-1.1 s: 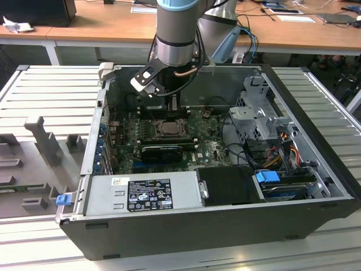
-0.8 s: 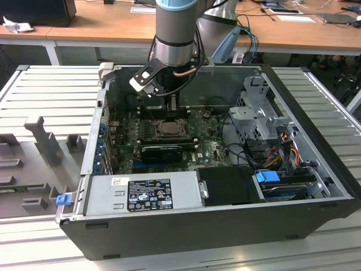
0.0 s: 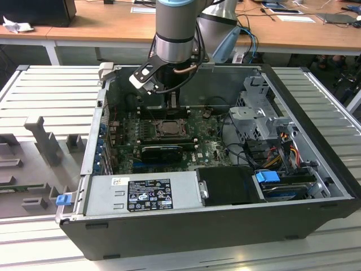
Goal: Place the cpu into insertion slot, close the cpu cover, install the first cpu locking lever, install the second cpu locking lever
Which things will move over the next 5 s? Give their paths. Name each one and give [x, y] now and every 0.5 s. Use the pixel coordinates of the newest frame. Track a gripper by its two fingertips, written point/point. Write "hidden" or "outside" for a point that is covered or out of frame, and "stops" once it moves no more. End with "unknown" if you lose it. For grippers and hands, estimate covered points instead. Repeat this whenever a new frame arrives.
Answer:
gripper: [170, 119]/[170, 119] [170, 119]/[170, 119] [170, 118]/[170, 118] [170, 118]/[170, 118] [170, 117]/[170, 117] [170, 116]/[170, 115] [170, 113]/[170, 113] [170, 110]/[170, 110] [170, 108]/[170, 108] stops

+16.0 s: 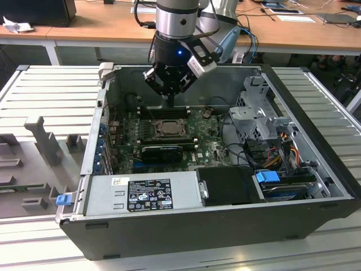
gripper: [169, 107]/[169, 107] [169, 107]/[169, 107] [169, 108]/[168, 108] [169, 110]/[168, 110] [165, 112]/[165, 112] [154, 112]/[153, 112] [145, 112]/[145, 112] [141, 111]/[141, 111] [140, 110]/[140, 110] [140, 108]/[139, 108] [142, 107]/[141, 107]

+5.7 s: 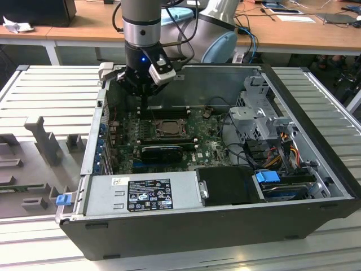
metal CPU locking lever: [153, 113] [153, 113] [154, 113] [154, 113] [155, 113] [155, 113] [156, 113] [157, 113] [163, 114] [168, 115] [168, 115]
gripper: [145, 107]/[145, 107] [147, 107]/[147, 107] [148, 107]/[148, 107] [150, 107]/[149, 107] [151, 107]/[150, 107] [152, 107]/[152, 107] [153, 107]/[153, 107] [154, 107]/[154, 107] [156, 107]/[156, 107] [158, 107]/[157, 107] [160, 107]/[159, 107]

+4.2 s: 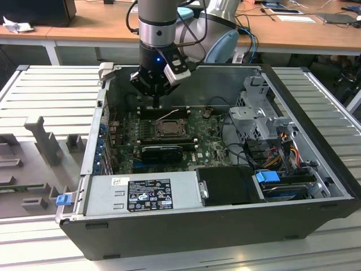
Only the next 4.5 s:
gripper: [157, 107]/[156, 107] [158, 107]/[158, 107] [161, 107]/[160, 107] [162, 106]/[162, 106] [163, 108]/[163, 108] [165, 110]/[164, 110] [165, 112]/[165, 112] [167, 113]/[167, 113] [169, 113]/[169, 113] [171, 113]/[171, 113]

